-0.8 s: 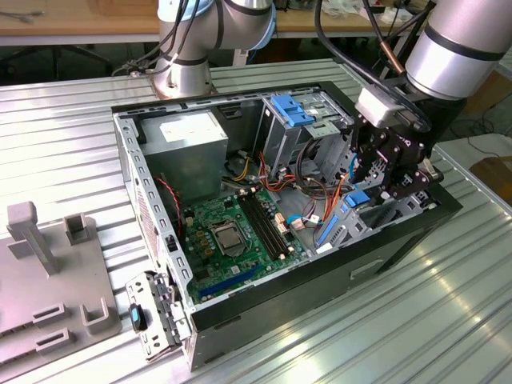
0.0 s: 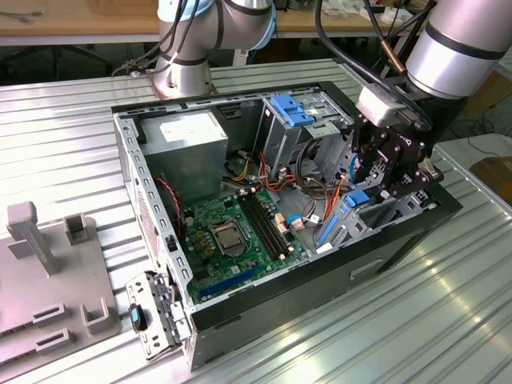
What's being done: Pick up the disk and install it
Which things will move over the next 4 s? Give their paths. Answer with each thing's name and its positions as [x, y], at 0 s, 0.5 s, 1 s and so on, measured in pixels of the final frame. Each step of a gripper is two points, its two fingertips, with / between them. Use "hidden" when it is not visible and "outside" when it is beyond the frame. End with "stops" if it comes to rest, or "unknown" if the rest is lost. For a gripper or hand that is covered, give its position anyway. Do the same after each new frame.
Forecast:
gripper: [362, 178]/[379, 198] [369, 187]/[372, 190] [370, 188]/[371, 188] [370, 188]/[371, 188] [376, 186]/[376, 186] [386, 182]/[386, 183] [392, 180]/[392, 180] [395, 177]/[395, 177] [398, 173]/[398, 173]

